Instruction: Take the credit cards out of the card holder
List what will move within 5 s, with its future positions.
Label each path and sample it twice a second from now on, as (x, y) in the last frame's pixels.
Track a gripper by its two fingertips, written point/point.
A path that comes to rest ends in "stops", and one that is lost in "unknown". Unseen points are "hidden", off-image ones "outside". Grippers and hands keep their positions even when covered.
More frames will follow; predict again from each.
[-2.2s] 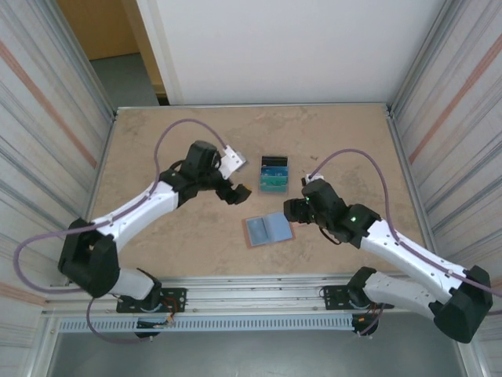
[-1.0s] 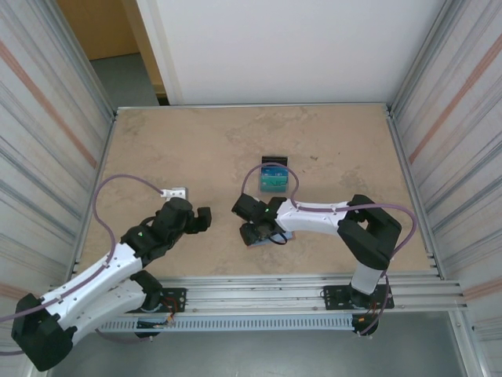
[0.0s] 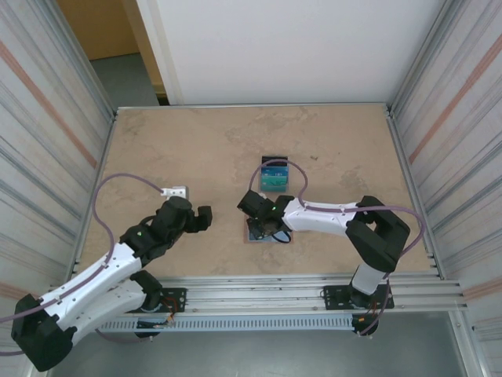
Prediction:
robot's left gripper: (176, 210)/(204, 209) (176, 207)/(205, 206) (186, 205)/(215, 207) (205, 208)/(233, 213) (219, 210)/(246, 216) (224, 212)/(251, 218) (223, 215)/(249, 222) stops
robot's right gripper: (256, 226)/(262, 224) (267, 220)/(276, 218) (281, 223)/(291, 222) (293, 218)/(304, 218) (285, 209)/(292, 210) (268, 221)/(272, 221) (266, 220)/(271, 221) (267, 220)/(272, 221) (267, 221)/(272, 222) (265, 221)/(270, 222) (265, 221)/(268, 223)

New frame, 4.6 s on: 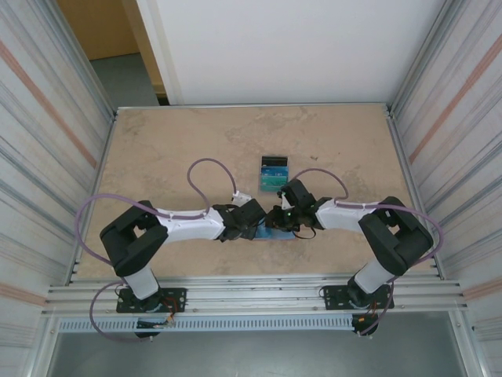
blue credit card: (262, 225) (262, 225) (261, 225) (262, 224) (263, 224) (268, 223) (275, 223) (275, 219) (266, 217) (255, 218) (250, 210)
robot's left gripper: (223, 216)/(249, 224) (222, 216)/(248, 224) (222, 216)/(248, 224) (223, 216)/(248, 224) (223, 216)/(248, 224) (223, 216)/(248, 224) (224, 216)/(250, 224) (228, 204)/(256, 213) (246, 199)/(262, 221) (257, 218)/(257, 220) (255, 215)/(255, 215)
robot's right gripper: (266, 221)/(270, 222) (265, 221)/(267, 222) (264, 219)/(265, 220) (267, 218)/(269, 219) (268, 218)/(269, 219) (274, 216)/(274, 217) (283, 220)/(284, 220) (282, 211)/(282, 211) (269, 213)/(269, 212) (261, 215)/(261, 215) (267, 210)/(273, 204)

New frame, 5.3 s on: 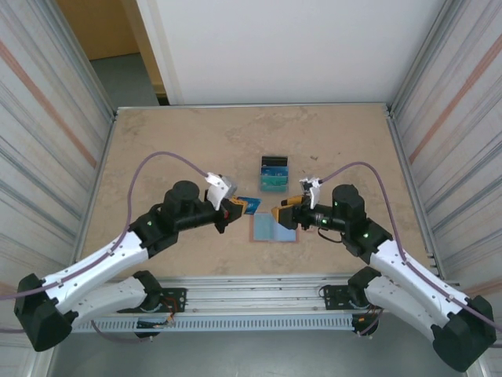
blue credit card: (246, 204) (249, 197) (247, 196) (251, 205) (255, 212) (259, 205) (267, 188) (275, 170) stops
robot's left gripper: (246, 202)/(246, 203) (247, 194)/(247, 194) (245, 193)/(247, 194) (230, 181)/(239, 198) (247, 202)/(251, 216) (253, 211)/(254, 215) (253, 199)/(253, 199) (270, 167)/(270, 167) (275, 168)/(275, 168) stops
robot's right gripper: (274, 206)/(282, 200) (260, 202)/(266, 196) (252, 196)/(252, 196) (255, 203)/(255, 202) (257, 213)/(257, 212) (258, 214)/(259, 213) (268, 208)/(280, 194) (294, 185)/(321, 181) (307, 181)/(335, 183) (311, 181)/(340, 184) (311, 181)/(340, 184)

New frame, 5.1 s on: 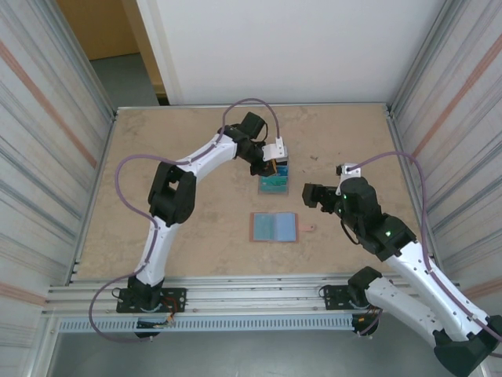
robot's left gripper: (275, 167)/(275, 171) (272, 164)/(273, 171) (244, 164)/(256, 188) (202, 180)/(228, 193) (182, 192)/(211, 194) (181, 193)/(209, 194) (180, 194)/(209, 195) (180, 194)/(209, 195) (181, 194)/(209, 195) (180, 193)/(209, 194) (178, 192)/(206, 193)
robot's right gripper: (311, 181)/(339, 184) (313, 181)/(342, 185) (298, 191)/(328, 192) (275, 213)/(294, 211) (252, 224)/(267, 220) (250, 229)/(266, 225) (251, 229)/(267, 224) (253, 230)/(267, 226) (256, 229)/(266, 227) (252, 232)/(259, 230) (254, 226)/(263, 224)

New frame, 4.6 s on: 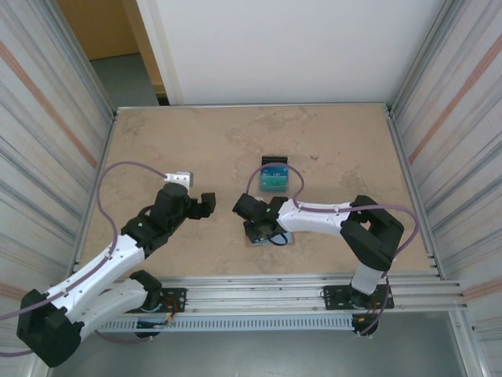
robot's left gripper: (180, 192)/(209, 194) (177, 192)/(206, 193) (177, 191)/(206, 193) (217, 209)/(245, 215) (229, 216)/(257, 219) (231, 220)/(258, 223) stops
robot's right gripper: (253, 231)/(259, 229) (257, 226)/(265, 224) (263, 223)/(266, 222) (268, 222)/(271, 222) (272, 219)/(276, 219) (279, 215)/(288, 216) (294, 217)/(301, 218) (310, 222)/(317, 222) (301, 208)/(310, 209) (277, 219)/(281, 219) (269, 219)/(274, 220)

